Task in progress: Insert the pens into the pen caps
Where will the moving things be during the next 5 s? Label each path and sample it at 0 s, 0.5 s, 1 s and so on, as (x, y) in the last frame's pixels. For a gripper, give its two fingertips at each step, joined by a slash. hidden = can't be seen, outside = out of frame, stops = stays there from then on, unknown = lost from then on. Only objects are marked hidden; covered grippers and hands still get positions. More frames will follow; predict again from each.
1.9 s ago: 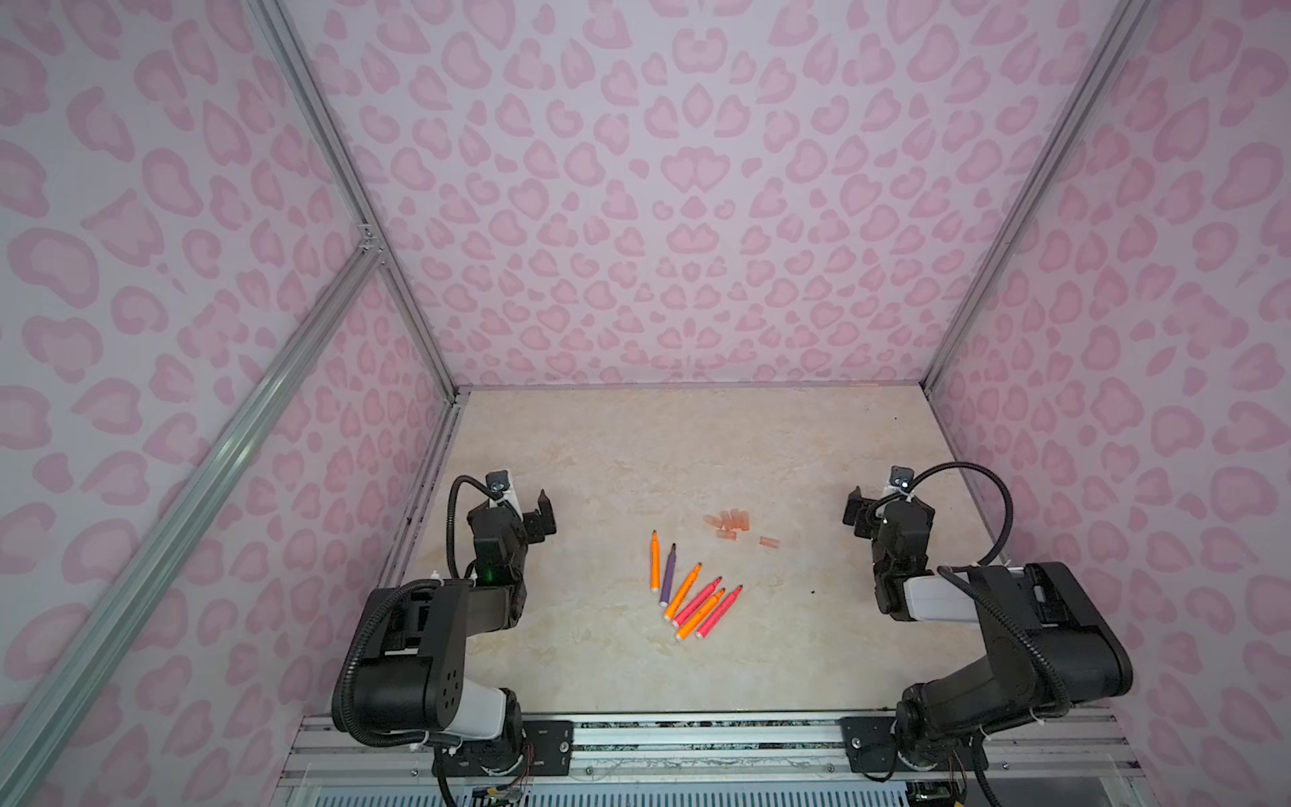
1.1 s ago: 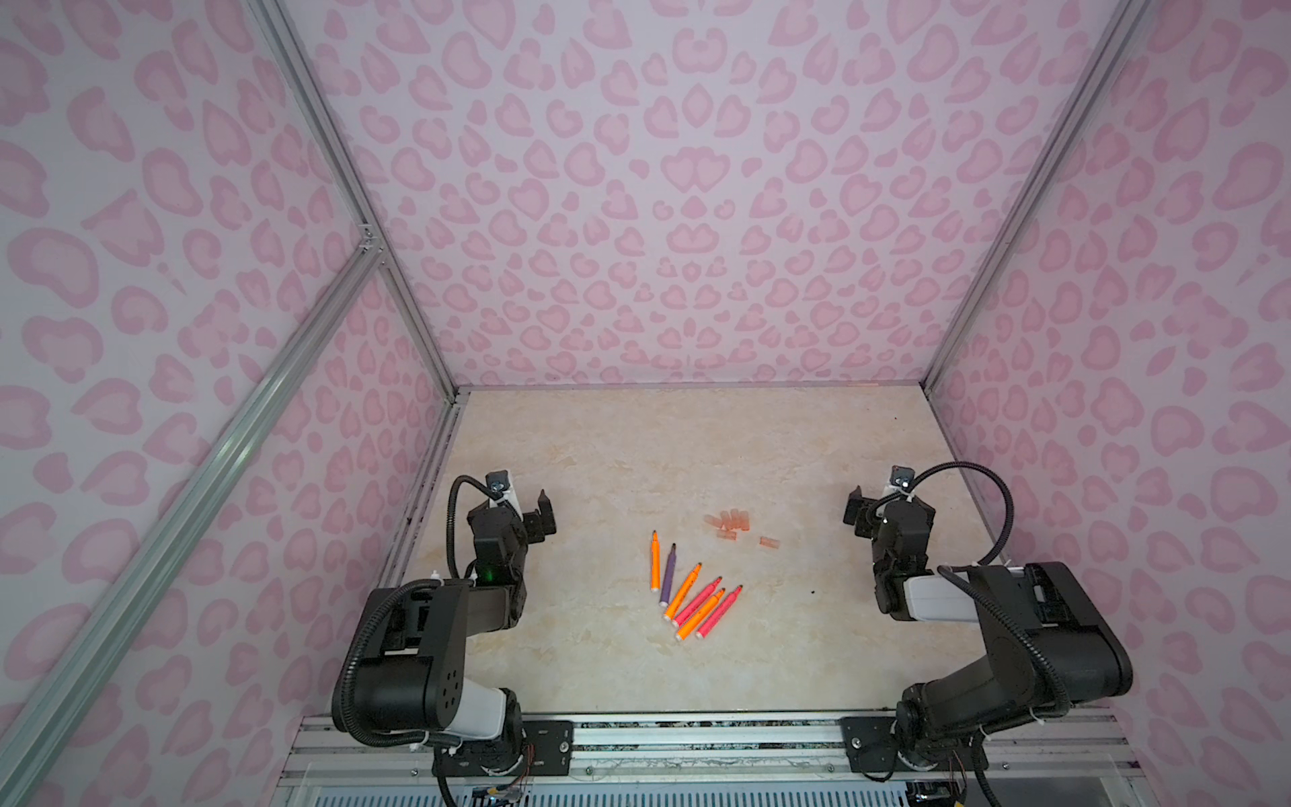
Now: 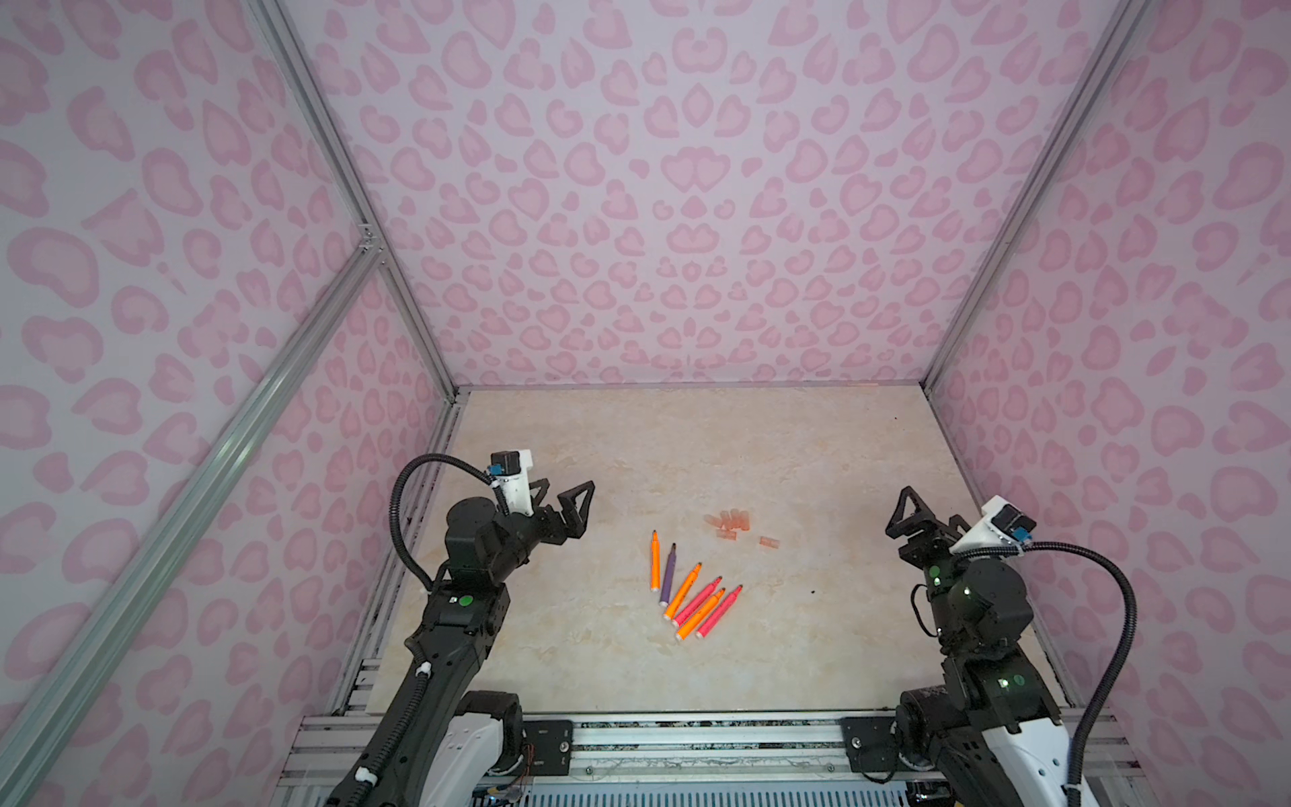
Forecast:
pink highlighter pen: (720, 611) (720, 611) (720, 611) (720, 611) (720, 611) hidden hidden hidden hidden (762, 578) (762, 578)
robot's left gripper: (551, 483)/(593, 487) (518, 520)/(556, 511) (629, 572)/(661, 583) (699, 588)/(730, 605) (704, 606)/(731, 624) (710, 613)/(734, 629) (710, 619)/(729, 632) (717, 622)/(723, 626) (741, 597)/(748, 602) (756, 589)/(762, 594) (762, 584)/(769, 589)
robot's right gripper: (905, 489)/(950, 515) (849, 496)/(888, 515) (802, 518)/(837, 529) (822, 526)/(855, 538) (828, 525)/(860, 537) (828, 527)/(859, 538) (827, 528)/(859, 539) (819, 532)/(847, 542) (801, 545)/(817, 556) (790, 545)/(802, 555) (766, 548)/(776, 554)

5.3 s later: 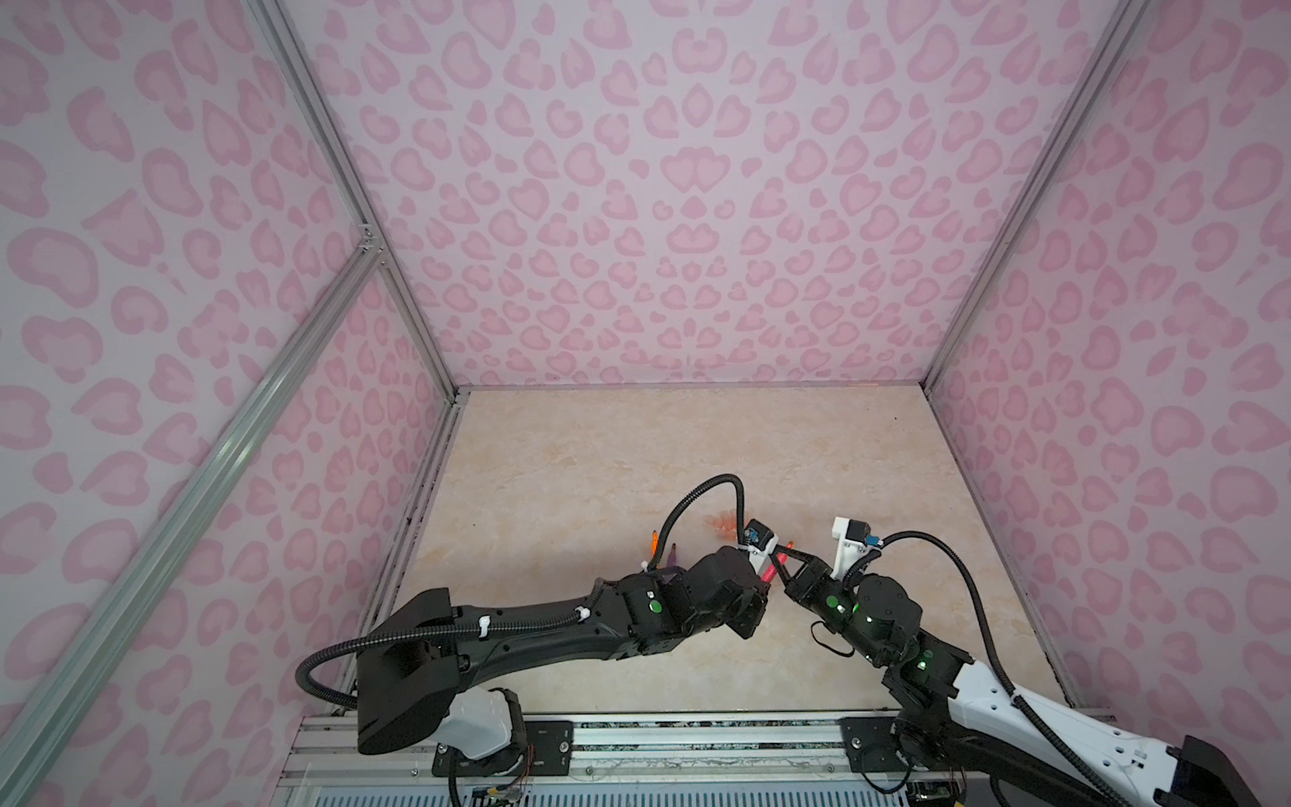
pink highlighter pen: (762, 577) (762, 573) (746, 565) (690, 545) (661, 540) stops
robot's left gripper: (762, 583)/(769, 589) (758, 573)/(779, 589) (765, 572)/(772, 577) (686, 548)/(693, 550) (665, 546)/(672, 548) stops
robot's right gripper: (772, 547)/(772, 548) (765, 547)/(766, 549) (763, 542)/(766, 546) (795, 519)/(819, 539) (756, 503)/(774, 509) (750, 523)/(763, 525) (744, 536)/(757, 538) (751, 535)/(769, 536) (772, 582)/(796, 591) (763, 591)/(789, 604) (766, 579)/(788, 591)

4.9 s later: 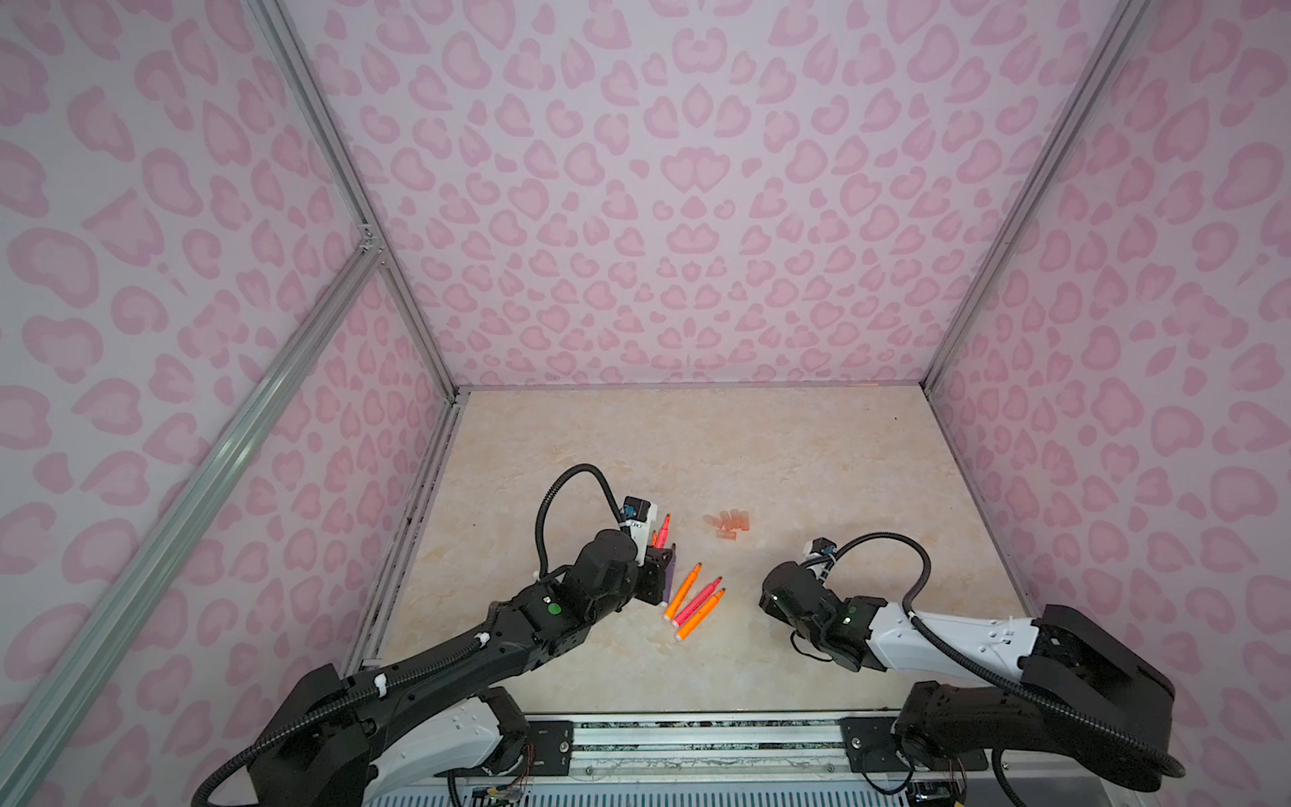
pink highlighter pen: (660, 541) (660, 541) (660, 543) (660, 543) (660, 543) (660, 543) (682, 553) (718, 571) (736, 567) (746, 563) (748, 563)
robot's left gripper: (664, 551)/(671, 553) (665, 551)/(671, 553) (665, 552)/(671, 554) (665, 552)/(671, 554) (665, 552)/(672, 554) (666, 551)/(672, 553) (677, 559)/(683, 562) (726, 584)/(731, 588) (745, 580)/(751, 584) (757, 575)/(763, 579) (758, 576)/(764, 580)
robot's right gripper: (766, 582)/(790, 595) (765, 578)/(785, 587) (768, 582)/(788, 586) (774, 582)/(784, 584) (769, 589)/(786, 592) (771, 586)/(778, 587) (781, 567)/(787, 569) (787, 511)/(792, 513) (779, 502)/(782, 504) (775, 499)/(778, 501) (767, 504)/(769, 506)

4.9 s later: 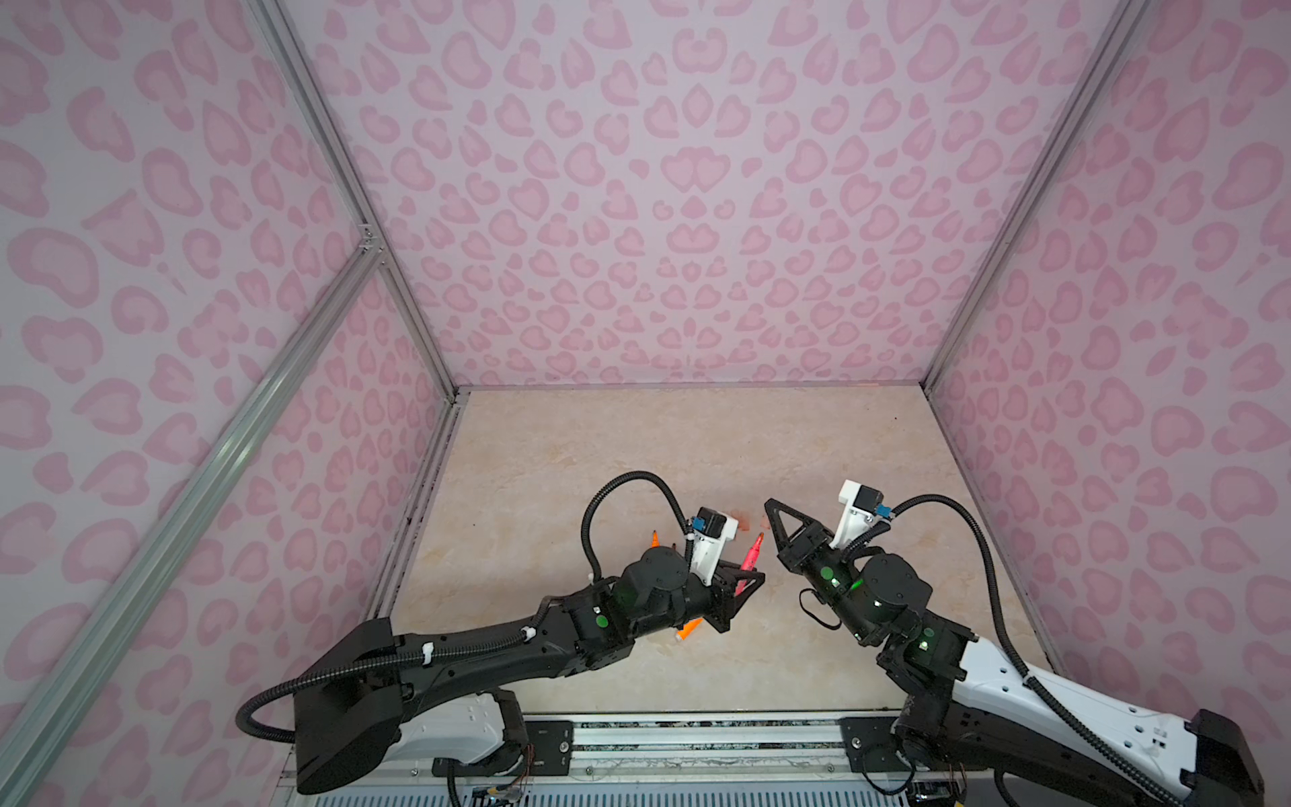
pink highlighter pen: (748, 563) (745, 563) (741, 561) (737, 556) (734, 558) (731, 562) (727, 564) (721, 561) (715, 560) stops
translucent pink pen cap: (767, 508) (759, 518) (753, 523) (749, 525) (747, 528) (744, 533) (742, 536) stops
robot's left gripper: (758, 575)/(764, 579) (757, 574)/(763, 578) (752, 571)/(758, 575) (750, 570)/(756, 574) (740, 568)/(745, 573) (741, 572)/(747, 578) (737, 571)/(743, 576) (731, 566)/(737, 571) stops
robot's right gripper: (768, 502)/(771, 504) (759, 514)/(762, 516) (754, 522)/(756, 523) (751, 522)/(753, 523) (795, 504)/(806, 510) (746, 491)/(761, 494) (717, 500)/(722, 500) (713, 502)/(717, 502) (706, 507)/(710, 508) (704, 519)/(707, 520) (713, 515)/(716, 516)

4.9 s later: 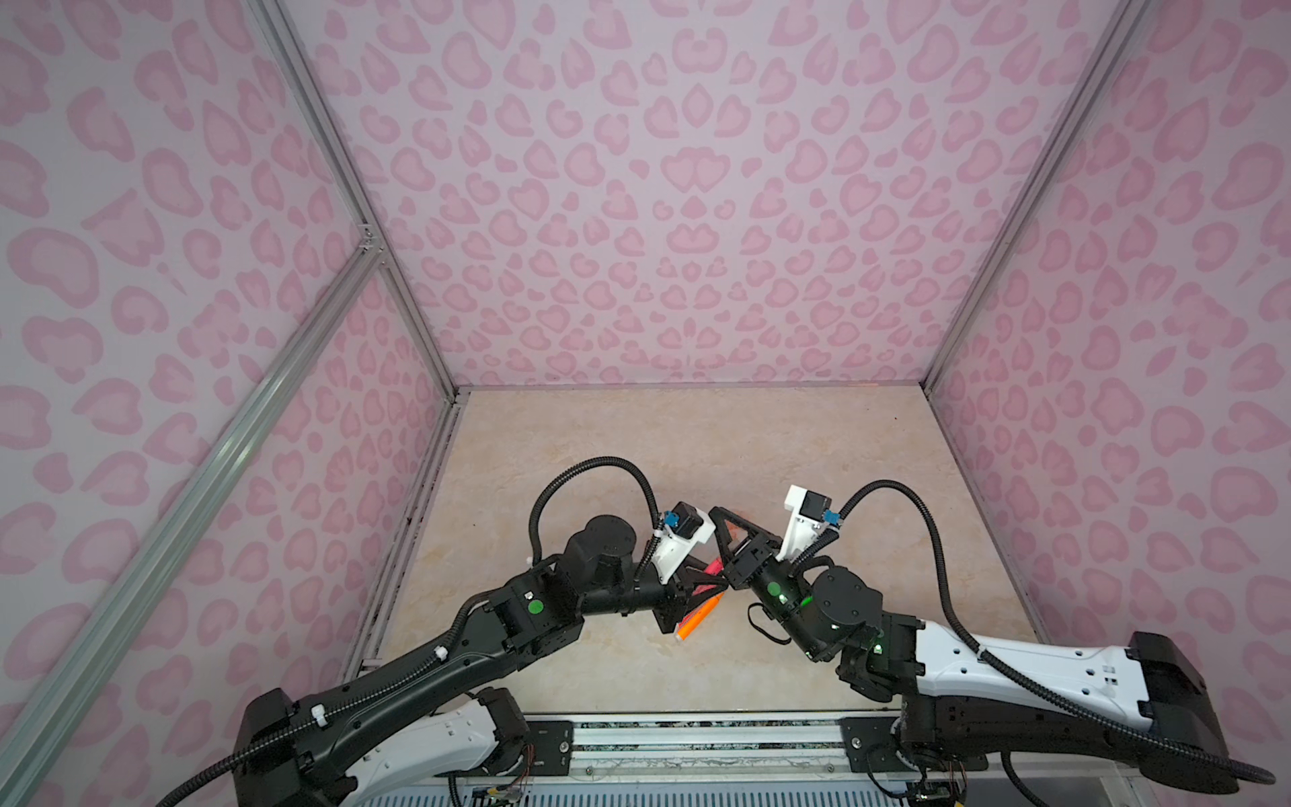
pink highlighter pen: (712, 569) (719, 561) (738, 557) (813, 570) (825, 586) (823, 589) (822, 585) (815, 576) (811, 571) hidden hidden
translucent pink pen cap: (734, 543) (738, 541) (756, 541) hidden (839, 569) (839, 569) (838, 566) (835, 559) hidden hidden hidden
orange highlighter pen: (702, 615) (702, 615) (702, 615) hidden (702, 615) (702, 615) hidden hidden hidden hidden (749, 583)
robot's left gripper: (721, 569)/(725, 576) (734, 558)/(739, 565) (744, 561)/(749, 568) (708, 566)/(739, 590) (694, 599)/(722, 620) (694, 611)/(721, 631) (691, 615)/(715, 633) (687, 622)/(710, 639) (694, 627)/(706, 635) (707, 618)/(713, 623) (746, 593)/(752, 597)
robot's right gripper: (710, 516)/(713, 517) (716, 531)/(726, 530) (726, 530)/(730, 529) (841, 527)/(845, 531) (837, 559)/(841, 563) (833, 559)/(836, 563) (838, 556)/(846, 565) (846, 550)/(857, 562) (824, 538)/(841, 549) (770, 550)/(791, 556) (754, 551)/(768, 557)

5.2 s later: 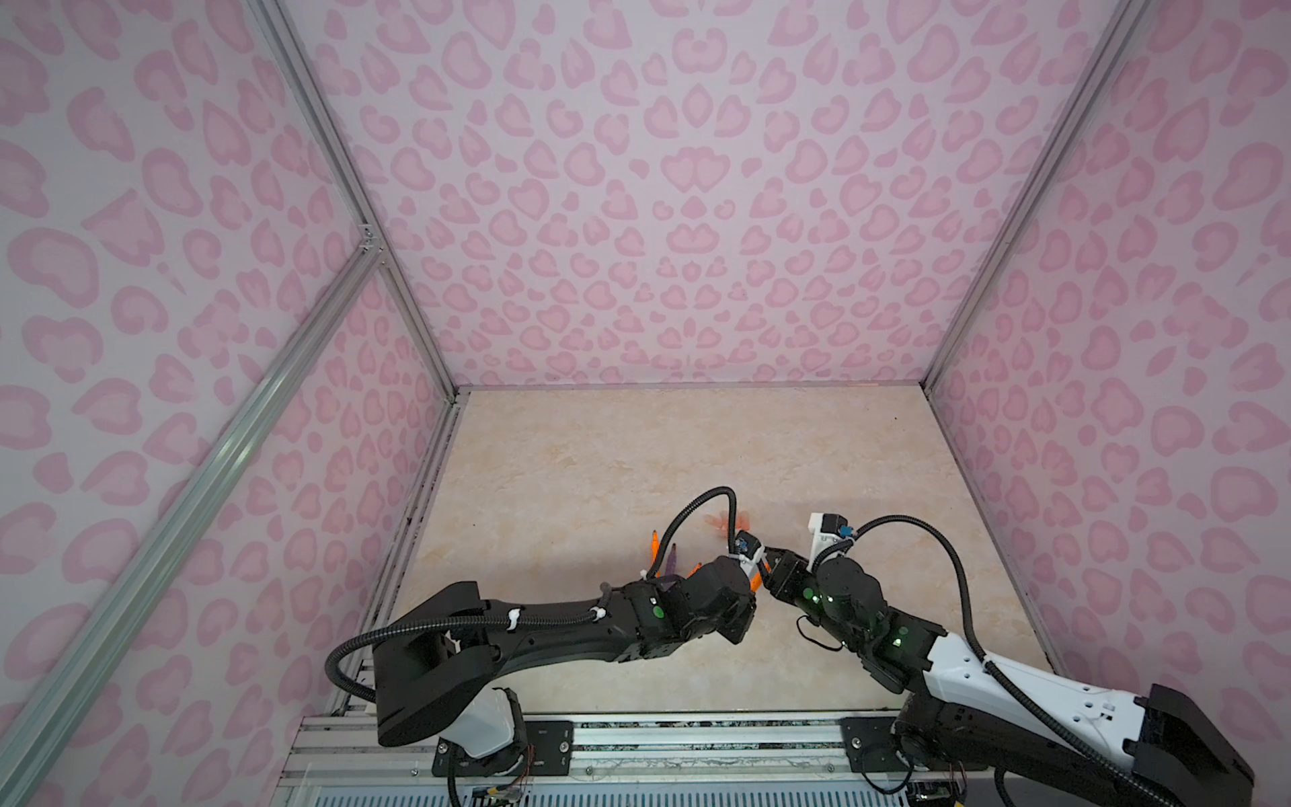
orange highlighter pen: (752, 581) (751, 575) (758, 575) (760, 575) (761, 577) (761, 577) (761, 577) (761, 577) (687, 566) (658, 565) (658, 567)
robot's left gripper: (747, 592)/(753, 596) (744, 582)/(751, 586) (755, 584)/(761, 589) (756, 588)/(762, 593) (755, 584)/(769, 594) (757, 584)/(768, 593) (761, 583)/(770, 591) (763, 584)/(769, 588) (689, 576)/(696, 579) (660, 577)/(666, 579) (662, 579)/(669, 581)
robot's right gripper: (754, 549)/(767, 555) (771, 548)/(785, 556) (761, 548)/(773, 555) (761, 547)/(764, 549) (756, 554)/(760, 556) (756, 554)/(759, 557) (759, 554)/(761, 557) (760, 552)/(762, 555) (804, 526)/(819, 539) (767, 489)/(787, 495) (749, 503)/(767, 505)

